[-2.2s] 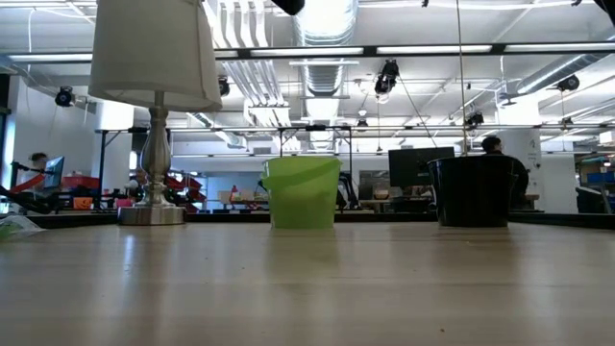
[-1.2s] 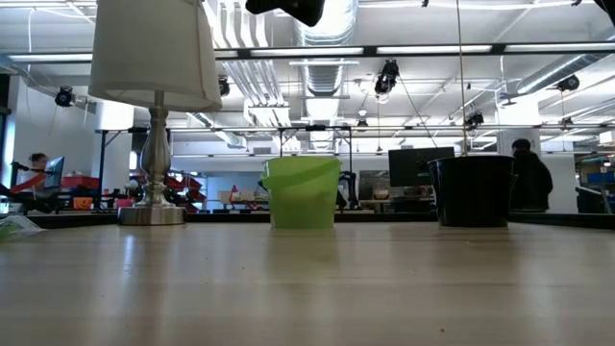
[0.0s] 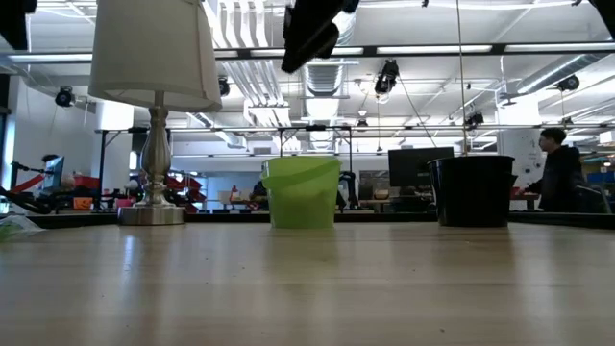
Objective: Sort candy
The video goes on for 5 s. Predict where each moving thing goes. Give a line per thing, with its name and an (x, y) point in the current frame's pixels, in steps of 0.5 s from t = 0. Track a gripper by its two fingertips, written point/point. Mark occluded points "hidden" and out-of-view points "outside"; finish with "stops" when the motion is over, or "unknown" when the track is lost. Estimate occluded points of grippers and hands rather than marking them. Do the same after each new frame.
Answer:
robot's left gripper: (20, 43)/(19, 34) (8, 107)/(9, 105) (40, 142)/(33, 139) outside/(18, 168) outside/(25, 179) (14, 175)/(31, 176) (30, 184)/(11, 186) outside (23, 200)/outside (30, 204)/(0, 207) (22, 222)/outside
robot's right gripper: (292, 42)/(289, 61) (287, 79)/(289, 92) (290, 84)/(288, 95) stops

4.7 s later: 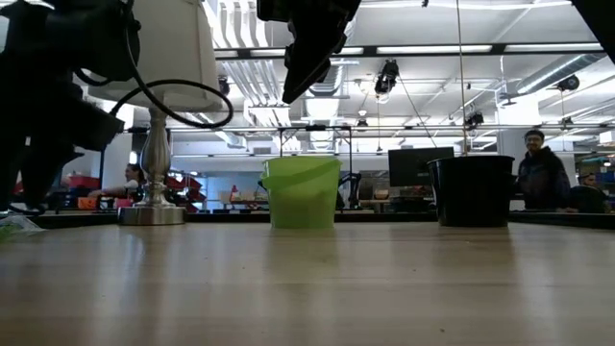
robot's left gripper: (30, 208)/(1, 211) (14, 233)/outside (3, 243)/(1, 243) (31, 197)/(31, 197) (64, 55)/(64, 55) outside outside outside outside outside outside
robot's right gripper: (291, 87)/(289, 98) (291, 87)/(289, 98) (293, 87)/(290, 98) (301, 91)/(299, 100) (317, 97)/(317, 106) (316, 97)/(319, 107) (314, 96)/(318, 106) (313, 96)/(319, 106) (333, 91)/(337, 101) (372, 46)/(374, 59) outside

